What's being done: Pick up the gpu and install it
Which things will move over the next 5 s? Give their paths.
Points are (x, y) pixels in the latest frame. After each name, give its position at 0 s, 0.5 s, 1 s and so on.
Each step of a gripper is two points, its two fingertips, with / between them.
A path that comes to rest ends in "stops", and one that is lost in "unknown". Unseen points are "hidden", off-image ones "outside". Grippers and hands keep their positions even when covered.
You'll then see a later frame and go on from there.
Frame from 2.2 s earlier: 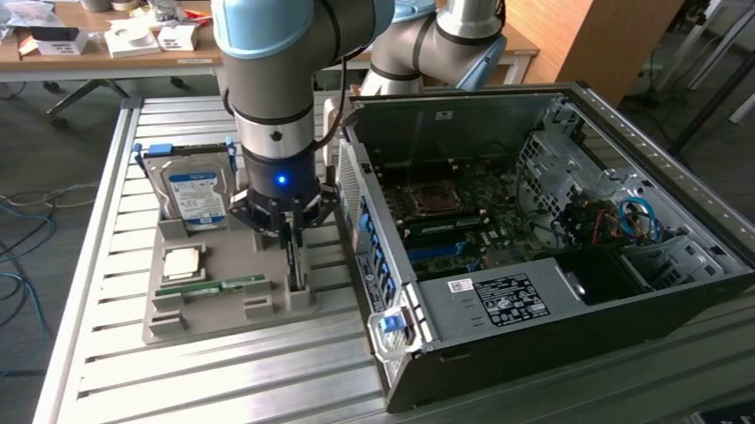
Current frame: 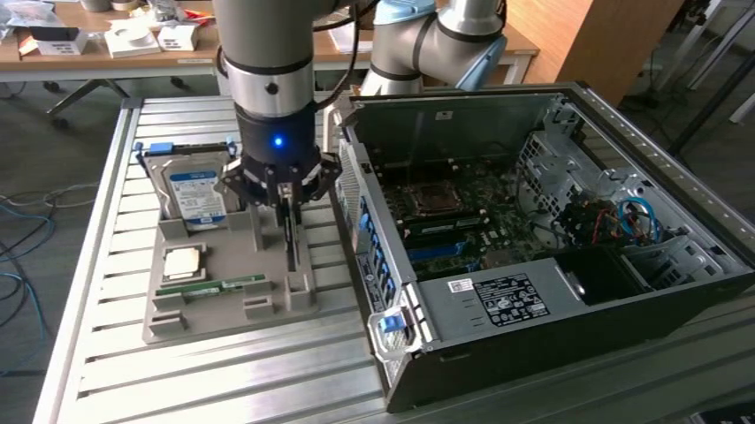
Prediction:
black graphics card: (289, 228) (288, 221) (287, 210) (286, 198) (285, 182) (284, 166) (283, 150) (282, 136) (281, 130) (287, 127) (298, 126)
gripper: (298, 221)/(285, 223) (298, 214)/(284, 216) (297, 205)/(283, 207) (296, 193)/(282, 195) (294, 179)/(280, 181) (293, 164)/(278, 166) (292, 148)/(276, 150) (290, 132)/(274, 133) (290, 128)/(273, 129) (293, 127)/(276, 128) (307, 126)/(290, 127)

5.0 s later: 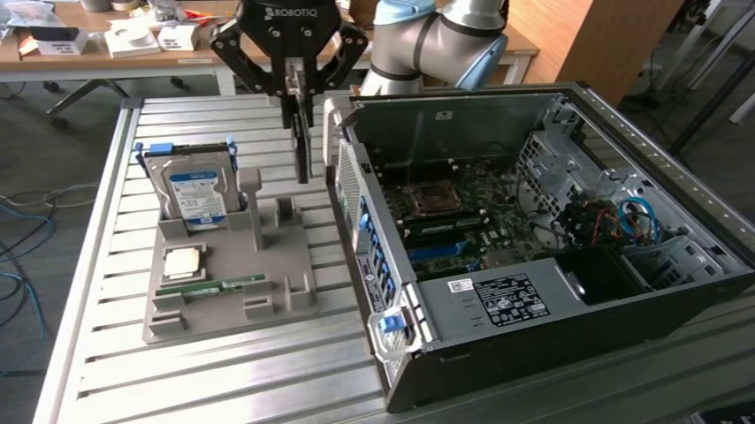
black graphics card: (298, 126) (323, 124) (344, 123) (365, 123) (387, 122) (405, 121) (424, 120) (444, 119) (463, 118) (480, 117) (494, 116)
gripper: (307, 126)/(290, 127) (327, 124)/(311, 125) (348, 122)/(333, 123) (369, 120)/(354, 121) (389, 118)/(374, 119) (408, 116)/(394, 117) (427, 114)/(413, 115) (445, 112)/(432, 113) (463, 110)/(450, 111) (481, 108)/(468, 109) (497, 107)/(484, 108)

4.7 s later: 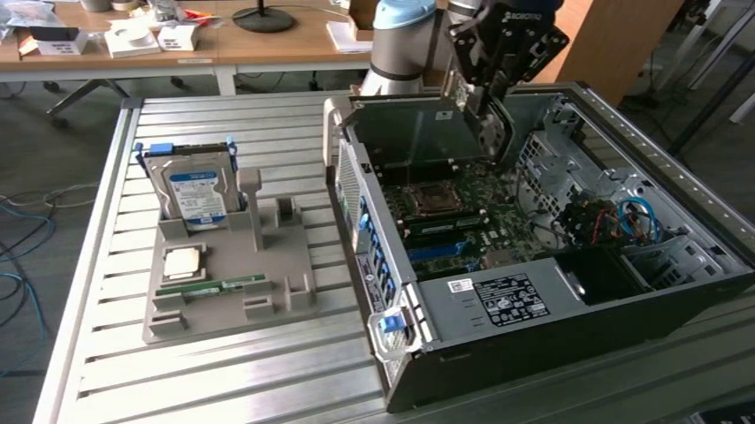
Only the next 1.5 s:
black graphics card: (486, 117) (499, 115) (511, 114) (521, 113)
gripper: (488, 108)/(475, 109) (503, 106)/(490, 107) (517, 105)/(505, 106) (529, 104)/(517, 105)

